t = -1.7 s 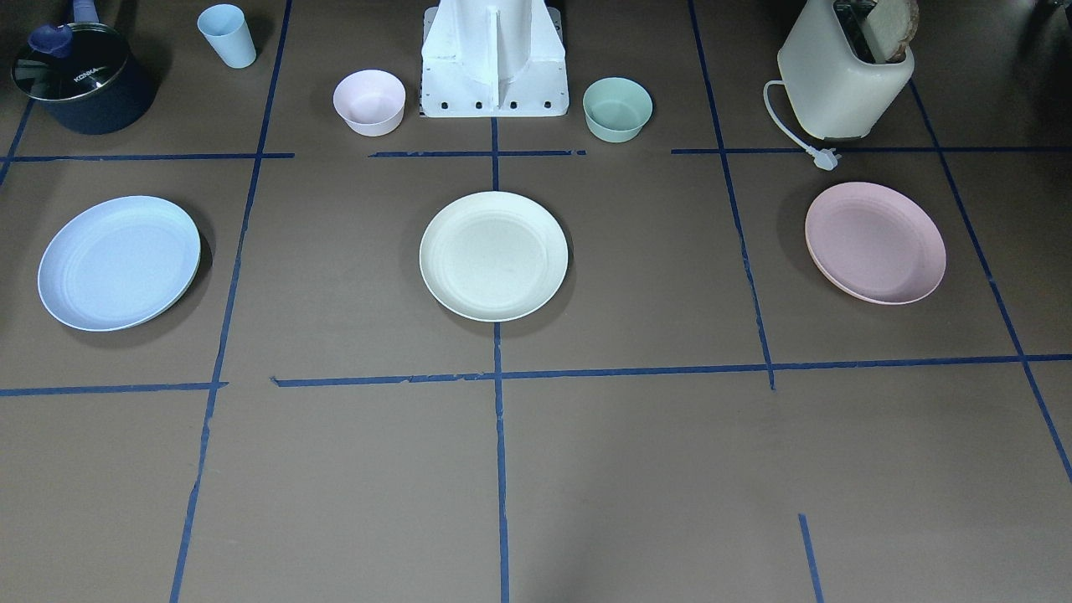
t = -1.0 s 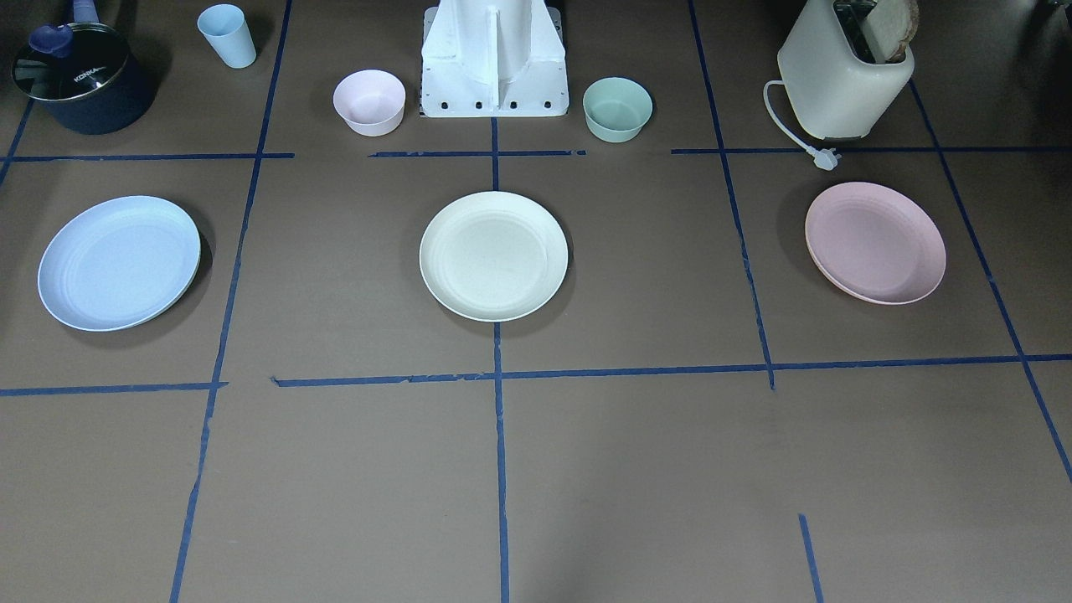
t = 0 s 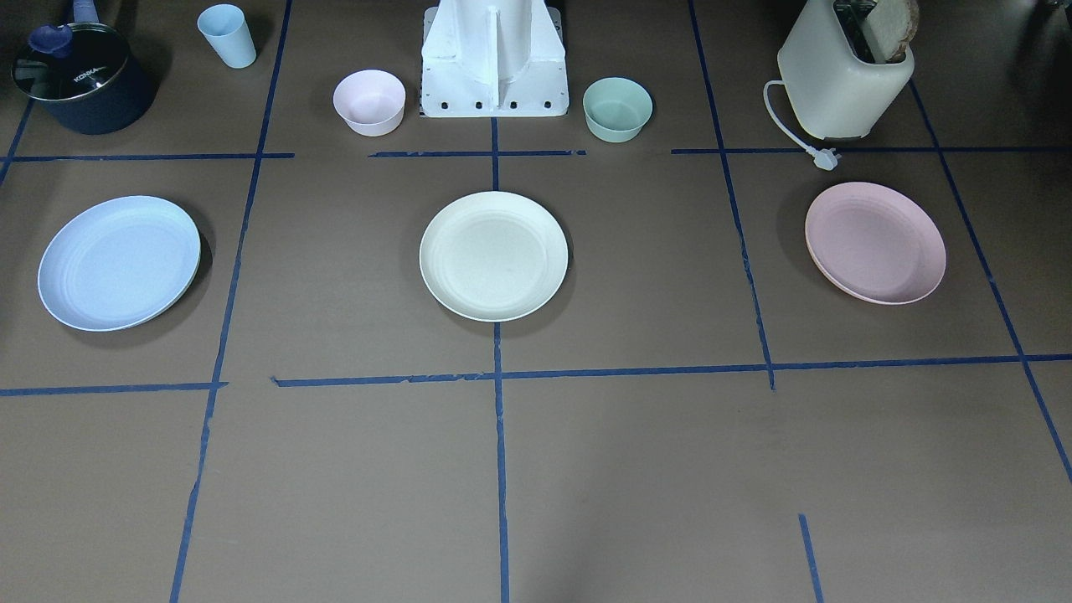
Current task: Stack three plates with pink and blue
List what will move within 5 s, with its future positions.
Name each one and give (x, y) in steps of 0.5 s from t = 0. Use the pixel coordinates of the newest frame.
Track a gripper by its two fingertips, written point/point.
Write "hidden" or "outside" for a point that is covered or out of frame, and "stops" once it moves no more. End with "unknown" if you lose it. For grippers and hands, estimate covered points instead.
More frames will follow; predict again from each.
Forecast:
pink plate: (874, 243) (874, 243) (874, 243) (874, 243) (874, 243) (874, 243) (874, 242) (883, 233) (872, 224) (734, 239) (579, 258)
robot's left gripper: outside (1052, 210)/(1001, 210) (992, 226)/(946, 229) (972, 236)/(928, 240) (956, 237)/(919, 240) (944, 238)/(919, 240) (929, 237)/(925, 237) (943, 220)/(941, 220) (933, 211)/(931, 211) (818, 221)/(816, 221) (649, 233)/(647, 233)

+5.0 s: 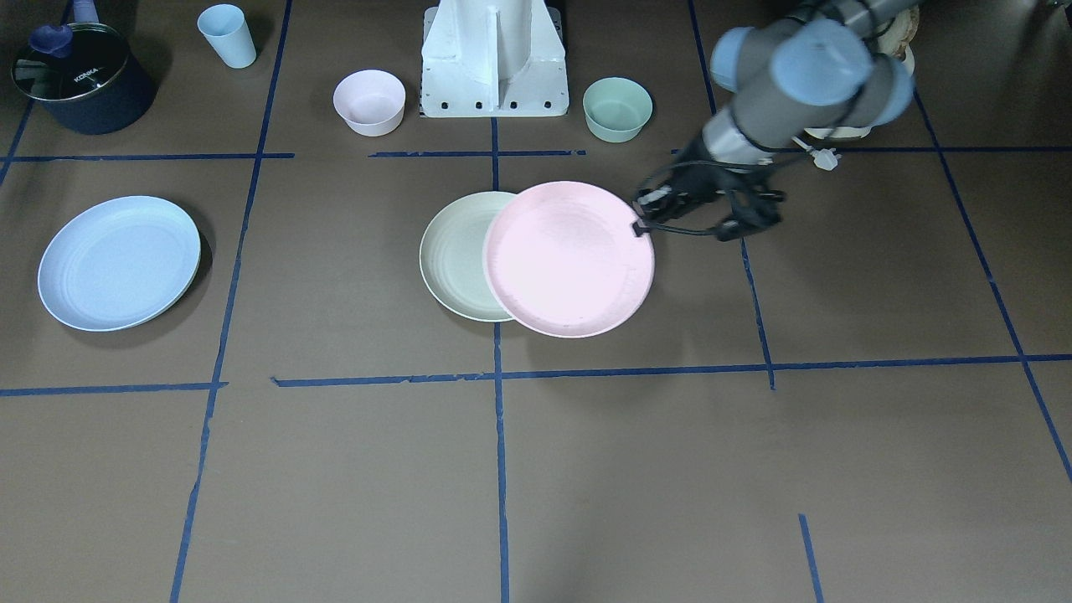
pink plate: (568, 260) (520, 245) (505, 246) (496, 250) stops
light blue plate: (119, 263) (119, 263) (119, 263) (119, 263) (119, 263) (119, 263) (119, 263) (114, 264) (118, 267) (143, 266) (250, 254)
robot's left gripper: (640, 233)/(638, 233) (582, 219)/(580, 219) (564, 212)/(562, 212) (566, 210)/(553, 213) (597, 199)/(551, 210) (637, 172)/(590, 188) (656, 169)/(609, 186) (662, 169)/(615, 186) (670, 172)/(624, 190) (715, 185)/(666, 200) (821, 198)/(765, 203)
robot's right gripper: outside outside outside (19, 246)/outside (51, 254)/outside (66, 259)/(8, 256) (59, 266)/(5, 264) (48, 265)/(24, 266) (44, 263)/(39, 264) (58, 260)/(55, 260) (127, 256)/(124, 257)

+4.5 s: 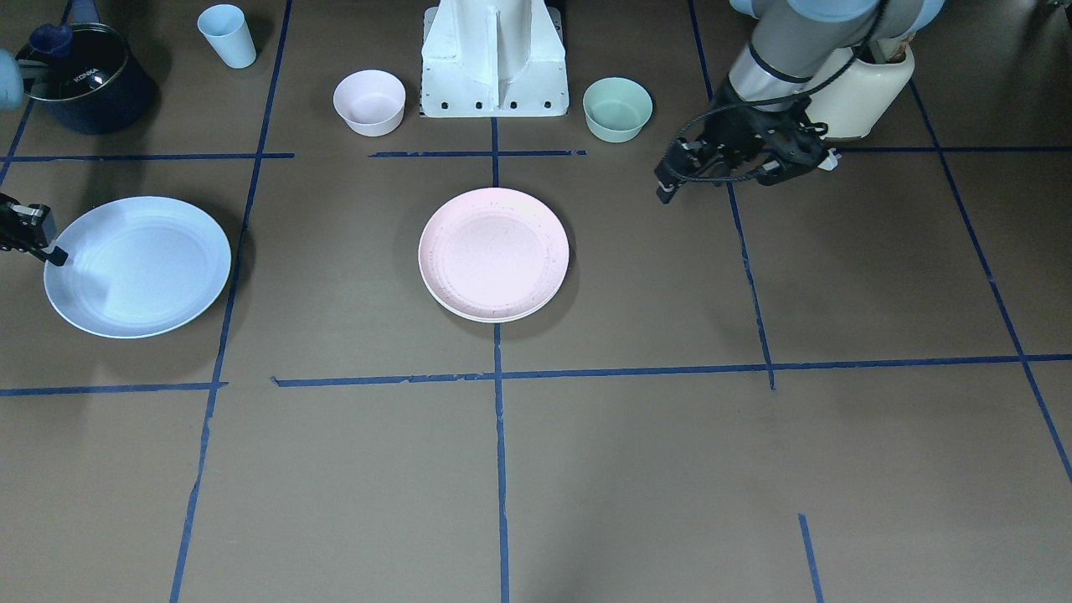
light blue plate: (137, 266) (245, 254) (353, 242) (422, 236) (451, 237) (479, 238) (495, 240) (493, 245) stops
robot's left gripper: (710, 184)/(662, 200) (815, 198)/(759, 204) (937, 197)/(876, 196) (1018, 198)/(957, 193) (1048, 193)/(989, 188) (1049, 191)/(991, 186) (1049, 191)/(991, 187) (1049, 191)/(991, 187) outside/(1032, 186) outside outside
robot's right gripper: (56, 260)/(53, 260) (123, 256)/(120, 256) (251, 252)/(248, 252) (382, 230)/(379, 231) (433, 233)/(430, 234) (424, 238)/(421, 238) (417, 239)/(413, 240) (418, 243)/(382, 247) (301, 269)/(233, 276) (94, 266)/(17, 281) outside

